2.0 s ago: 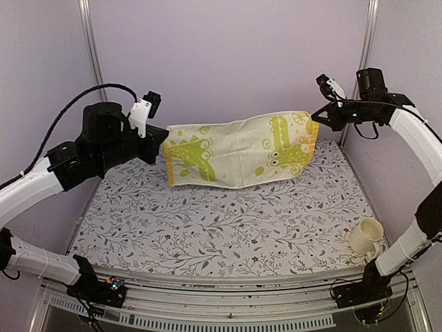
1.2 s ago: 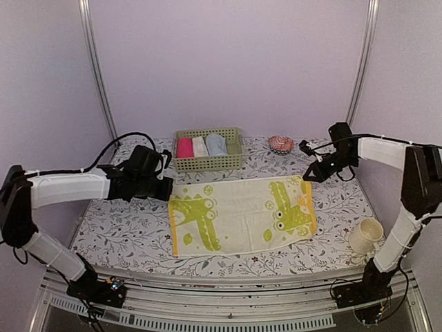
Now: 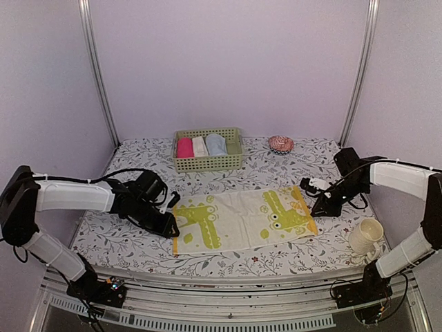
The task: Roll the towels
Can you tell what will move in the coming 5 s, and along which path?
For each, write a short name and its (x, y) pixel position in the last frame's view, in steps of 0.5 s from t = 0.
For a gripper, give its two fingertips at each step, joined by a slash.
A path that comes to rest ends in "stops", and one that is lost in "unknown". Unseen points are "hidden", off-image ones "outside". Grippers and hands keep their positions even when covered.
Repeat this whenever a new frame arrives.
green and white crocodile towel: (243, 221) (243, 221) (244, 222) (246, 223) (246, 225) (243, 229) stops
robot's left gripper: (173, 234)/(179, 235) (170, 246)/(176, 247) (165, 253)/(172, 253) (176, 239)/(178, 239) (181, 248)/(181, 248) (173, 255)/(174, 255) (165, 195)/(175, 195) (156, 198)/(165, 196) (161, 207)/(169, 205) (165, 208)/(172, 206) (165, 208)/(172, 207)
robot's right gripper: (312, 214)/(313, 211) (313, 232)/(313, 231) (317, 238)/(317, 237) (320, 241)/(320, 240) (319, 241)/(319, 240) (315, 233)/(316, 229) (305, 188)/(307, 185) (295, 197)/(298, 196) (299, 190)/(302, 190) (297, 195)/(300, 195) (294, 189)/(295, 189)

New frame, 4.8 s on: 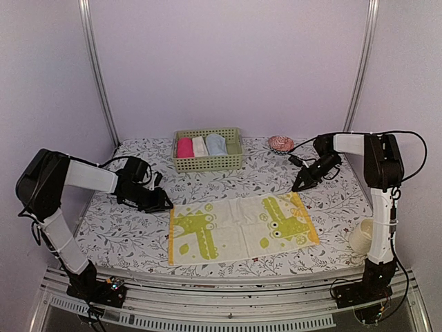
green and white crocodile towel: (242, 229) (242, 229) (242, 229) (242, 229) (242, 229) (242, 229) (242, 225) (241, 217) (240, 208) (239, 207) (239, 212)
robot's left gripper: (165, 208)/(172, 207) (165, 208)/(172, 207) (164, 208)/(172, 206) (162, 206)/(170, 204) (167, 206)/(172, 205) (172, 205)/(176, 204) (173, 206)/(174, 206) (170, 191)/(170, 191) (169, 177)/(169, 177) (170, 182)/(170, 182) (170, 192)/(170, 192)
robot's right gripper: (293, 190)/(296, 190) (293, 191)/(295, 191) (291, 193)/(292, 193) (294, 191)/(294, 191) (294, 191)/(294, 191) (293, 191)/(294, 191) (293, 191)/(294, 191) (297, 179)/(298, 179) (297, 165)/(298, 165) (299, 171)/(299, 171) (304, 179)/(304, 179)

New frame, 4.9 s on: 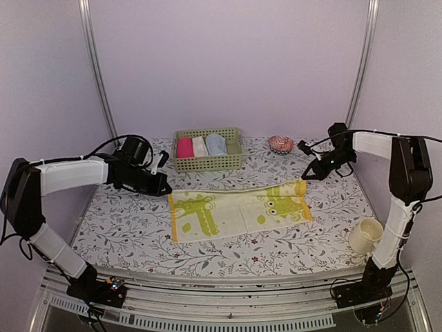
green and white crocodile towel: (239, 212) (239, 213) (239, 217) (240, 219) (240, 219) (240, 219) (240, 219) (240, 219) (243, 217) (248, 214) (248, 215)
robot's left gripper: (170, 191)/(170, 191) (169, 193)/(169, 193) (167, 205)/(167, 205) (169, 216)/(169, 216) (171, 223)/(171, 223) (165, 229)/(169, 229) (168, 204)/(172, 204) (182, 214)/(182, 214) (179, 226)/(179, 226) (195, 235)/(195, 235) (198, 235)/(198, 235)
robot's right gripper: (303, 177)/(304, 177) (306, 180)/(307, 179) (308, 188)/(308, 188) (309, 200)/(309, 199) (310, 209)/(310, 208) (314, 220)/(314, 214) (307, 163)/(315, 150) (289, 195)/(291, 193) (293, 201)/(296, 199) (294, 187)/(298, 182) (304, 184)/(310, 180)

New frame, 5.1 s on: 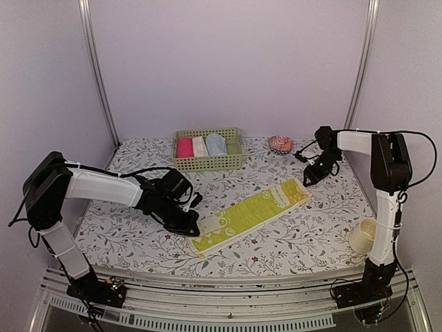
green and white crocodile towel: (249, 216) (249, 216) (249, 216) (261, 212) (261, 212) (263, 211) (271, 207) (272, 206) (270, 207) (265, 210) (261, 213)
robot's left gripper: (198, 235)/(198, 235) (200, 235)/(200, 235) (203, 231)/(203, 231) (203, 231)/(203, 231) (204, 230)/(204, 230) (204, 232)/(204, 232) (204, 233)/(204, 233) (204, 233)/(204, 233) (207, 230)/(207, 230) stops
robot's right gripper: (305, 185)/(311, 181) (305, 190)/(311, 186) (307, 192)/(312, 188) (318, 189)/(323, 187) (314, 189)/(319, 187) (314, 190)/(319, 188) (322, 186)/(322, 185) (329, 175)/(330, 175) (296, 186)/(296, 186) (275, 196)/(275, 196) (262, 204)/(262, 205)

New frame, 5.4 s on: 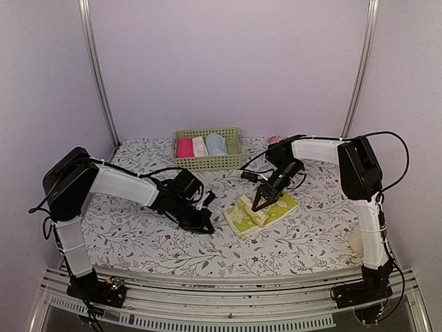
green and white crocodile towel: (260, 214) (260, 212) (257, 214) (258, 213) (262, 206) (273, 200) (274, 201) (264, 206) (260, 212) stops
robot's right gripper: (254, 210)/(255, 210) (248, 208)/(249, 208) (242, 214)/(243, 214) (251, 208)/(252, 208) (275, 183)/(275, 183) (318, 165)/(319, 165) (301, 166)/(302, 166) (274, 182)/(275, 182) (257, 201)/(257, 201) (248, 211)/(251, 211) (265, 174)/(271, 173)

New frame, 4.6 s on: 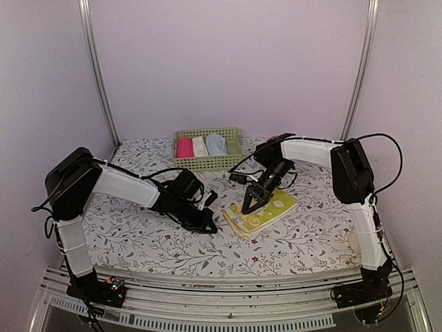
green and white crocodile towel: (260, 212) (260, 211) (260, 210) (260, 210) (259, 213) (251, 224) (249, 228) (249, 228) (249, 222) stops
robot's left gripper: (216, 232)/(216, 232) (214, 225)/(214, 225) (229, 184)/(248, 194) (225, 173)/(248, 181) (226, 199)/(245, 206) (225, 214)/(239, 219) (220, 237)/(226, 240) (214, 247)/(219, 249) (215, 210)/(221, 212) (217, 199)/(224, 201) (235, 212)/(241, 213)
robot's right gripper: (244, 212)/(247, 212) (273, 165)/(280, 161) (284, 154)/(294, 141) (279, 170)/(282, 165) (282, 200)/(284, 197) (277, 232)/(279, 229) (278, 211)/(279, 209) (275, 215)/(276, 214) (274, 231)/(275, 229) (275, 226)/(276, 224) (278, 222)/(278, 220)

